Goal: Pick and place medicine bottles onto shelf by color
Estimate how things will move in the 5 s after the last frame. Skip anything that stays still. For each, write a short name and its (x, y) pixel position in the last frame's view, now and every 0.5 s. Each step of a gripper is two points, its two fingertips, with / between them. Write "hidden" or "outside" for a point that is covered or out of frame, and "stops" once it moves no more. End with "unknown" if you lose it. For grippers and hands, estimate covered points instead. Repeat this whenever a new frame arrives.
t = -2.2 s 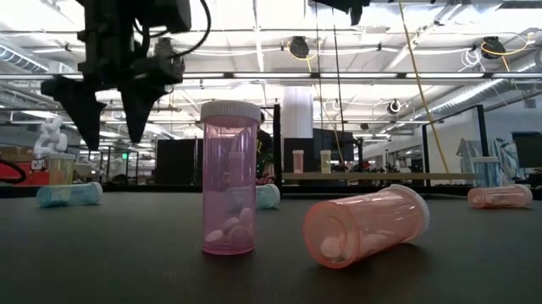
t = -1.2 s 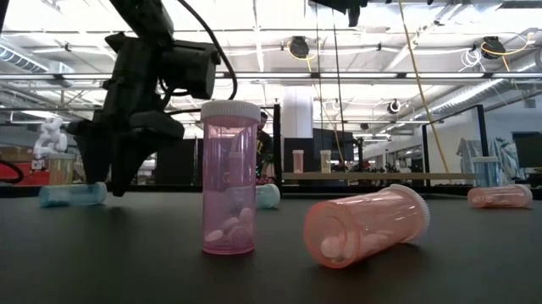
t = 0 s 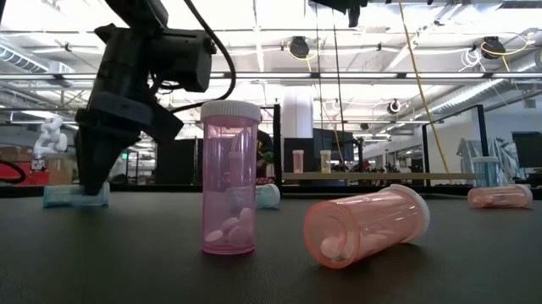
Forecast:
blue medicine bottle: (76, 195) (81, 196) (138, 165) (232, 83) (267, 54) (286, 40) (305, 25) (305, 25) (306, 26) (320, 50) (340, 109)
left gripper: (88, 193)/(93, 197) (89, 202)/(95, 206) (143, 170)/(149, 175) (234, 84)/(243, 89) (267, 53)/(279, 54) (283, 38)/(298, 36) (300, 23)/(317, 17) (300, 23)/(317, 17) (301, 29)/(318, 17) (277, 35)/(296, 18) (230, 41)/(250, 29)
right gripper: (312, 0)/(318, 0) (312, 0)/(318, 0) (325, 17)/(332, 9) (327, 27)/(331, 8) (320, 24)/(322, 6) (311, 19)/(312, 4) (303, 13)/(302, 3) (303, 14)/(303, 5) (305, 15)/(305, 8) (319, 38)/(321, 35) (336, 97)/(341, 96)

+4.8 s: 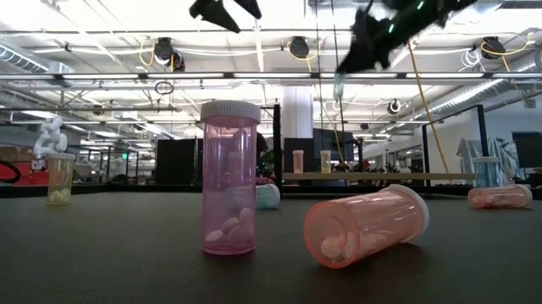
blue medicine bottle: (339, 84) (342, 145) (348, 158) (351, 161) stops
left gripper: (240, 33)/(260, 19) (216, 53)/(235, 44) (213, 53)/(231, 46) (213, 54)/(231, 47) (204, 55)/(223, 48) (180, 59)/(202, 53) (147, 72)/(174, 68) (132, 75)/(164, 67) (168, 65)/(200, 49) (125, 93)/(151, 82) (80, 117)/(108, 108)
right gripper: (335, 73)/(340, 72) (337, 134)/(343, 133) (342, 148)/(348, 147) (345, 153)/(353, 151) (345, 140)/(355, 139) (345, 104)/(355, 106) (343, 75)/(347, 74) (337, 48)/(333, 34) (331, 19)/(336, 1) (338, 5)/(344, 0) (340, 1)/(347, 0)

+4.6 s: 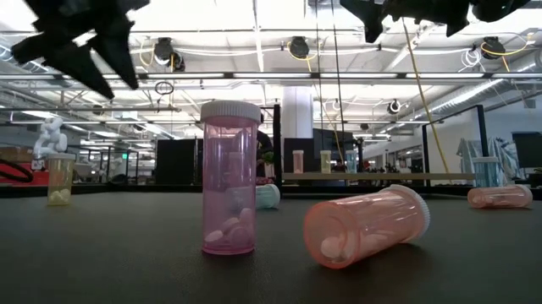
purple medicine bottle: (237, 176) (237, 176) (237, 176) (237, 176) hidden hidden hidden (428, 189) (463, 192) stops
left gripper: (113, 99)/(136, 89) (72, 122)/(102, 113) (31, 145)/(67, 137) (36, 164)/(69, 156) (110, 176)/(128, 170) (183, 188)/(187, 183) (237, 194)/(230, 189) (277, 160)/(266, 157) (298, 124)/(288, 123) (272, 126)/(268, 123) (229, 145)/(231, 139)
right gripper: (340, 2)/(346, 0) (340, 1)/(347, 0) (340, 0)/(348, 0) (344, 0)/(352, 0) (352, 0)/(360, 0) (361, 1)/(368, 0) (364, 3)/(371, 0) (362, 4)/(369, 0) (363, 8)/(369, 0) (361, 7)/(368, 0) (357, 2)/(365, 0)

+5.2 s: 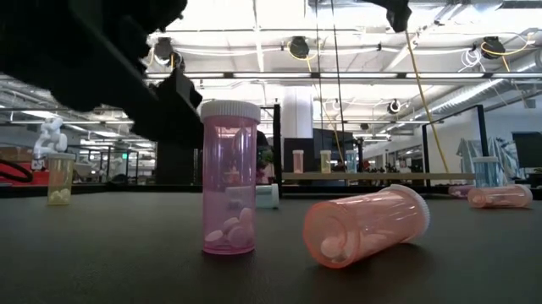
purple medicine bottle: (229, 177) (229, 177) (226, 177) (258, 146) (283, 89) (278, 64) (273, 38) (273, 43) (272, 47) (270, 51) (269, 54)
left gripper: (212, 152)/(217, 145) (241, 191)/(252, 179) (227, 240)/(274, 231) (266, 195)/(285, 186) (291, 119)/(294, 113) (285, 86)/(283, 85) (279, 54)/(272, 57) (279, 58)/(272, 62) (278, 61)/(271, 65) (276, 64)/(268, 69) (274, 66)/(268, 72)
right gripper: (356, 0)/(364, 0) (356, 0)/(364, 0) outside outside (343, 3)/(351, 0) (311, 11)/(319, 0) (279, 19)/(286, 0) (276, 31)/(268, 4) (274, 38)/(262, 10) (273, 41)/(263, 17) (272, 43)/(264, 24)

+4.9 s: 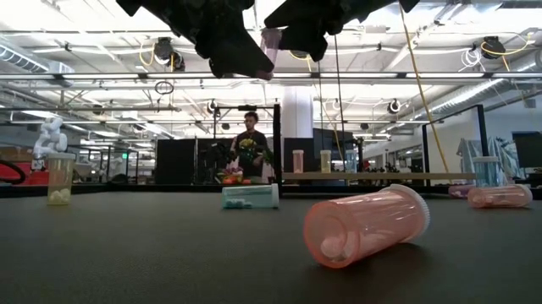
purple medicine bottle: (268, 54) (269, 52) (294, 59) (351, 93) (374, 134) (375, 158) stops
left gripper: (274, 67)/(267, 72) (278, 62)/(272, 72) (262, 62)/(253, 89) (266, 67)/(247, 94) (266, 71)/(247, 94) (264, 75)/(248, 94) (263, 76)/(248, 95) (263, 76)/(248, 95) (262, 76)/(247, 95) (255, 78)/(243, 98) (237, 86)/(224, 105)
right gripper: (273, 44)/(264, 23) (270, 40)/(264, 26) (292, 48)/(287, 40) (345, 86)/(349, 82) (367, 127)/(373, 124) (368, 150)/(374, 148) (368, 154)/(375, 152) (368, 155)/(378, 154) (367, 143)/(379, 142) (365, 79)/(364, 72) (357, 26)/(351, 13)

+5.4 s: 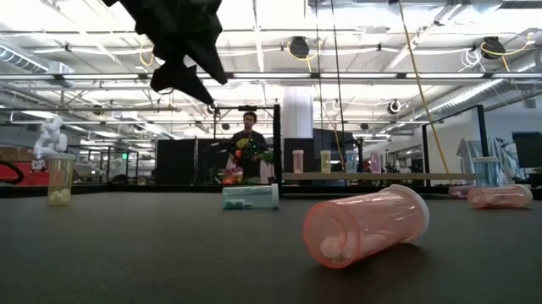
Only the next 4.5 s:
orange medicine bottle: (500, 197) (500, 197) (500, 197) (500, 197) (500, 197) (500, 197) (501, 196) (501, 196) (508, 113) hidden
left gripper: (225, 84)/(213, 105) (261, 54)/(248, 83) (298, 24)/(283, 62) (410, 30)/(385, 65) (499, 88)/(463, 113) (510, 170)/(476, 181) (502, 185)/(480, 192) (495, 199)/(483, 203) (499, 106)/(482, 120) outside

